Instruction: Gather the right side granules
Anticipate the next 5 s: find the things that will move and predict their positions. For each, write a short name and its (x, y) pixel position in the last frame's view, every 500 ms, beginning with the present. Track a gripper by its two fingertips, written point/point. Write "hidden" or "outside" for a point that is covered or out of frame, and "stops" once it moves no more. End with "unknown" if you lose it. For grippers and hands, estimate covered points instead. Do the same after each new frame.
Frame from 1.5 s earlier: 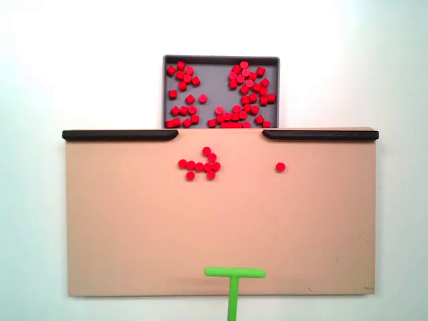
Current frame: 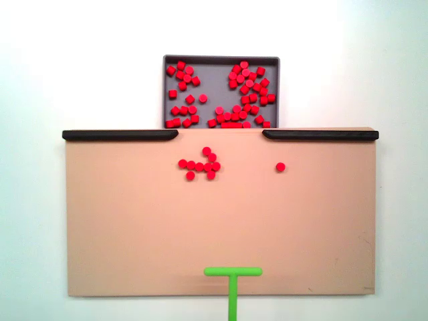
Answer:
green T-shaped pusher with brown grip: (233, 297) (233, 297) (234, 298) (267, 281) (329, 260) (331, 223) (335, 190) (332, 190) (326, 188) (318, 183) (307, 180)
red cylindrical granule: (280, 167) (280, 167) (280, 167) (280, 167) (280, 167) (280, 167) (280, 167) (280, 167) (280, 167) (279, 166) (271, 165)
black robot gripper: outside outside outside (263, 319)/(290, 315) (348, 293)/(363, 270) (354, 247)/(364, 223) (358, 212)/(368, 189) (354, 210)/(363, 187) (347, 207)/(356, 185) (338, 201)/(347, 179) (327, 198)/(335, 177)

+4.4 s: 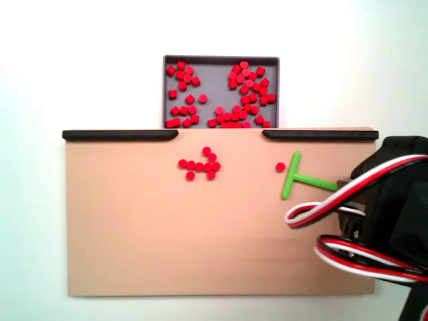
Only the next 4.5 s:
green T-shaped pusher with brown grip: (320, 184) (310, 180) (295, 183) (274, 182) (248, 179) (252, 182) (287, 206) (254, 262) (239, 272) (235, 270)
red cylindrical granule: (280, 167) (274, 165) (260, 165) (240, 163) (216, 159) (210, 159) stops
red cylindrical granule: (212, 157) (212, 157) (212, 157) (212, 157) (204, 158) stops
black robot gripper: (340, 202)/(349, 180) (330, 198)/(338, 177) (315, 200)/(322, 177) (294, 196)/(299, 174) (265, 192)/(269, 170) (271, 197)/(276, 175) (305, 235)/(322, 214) (239, 298)/(271, 299) (218, 308)/(250, 312) (217, 307)/(249, 310)

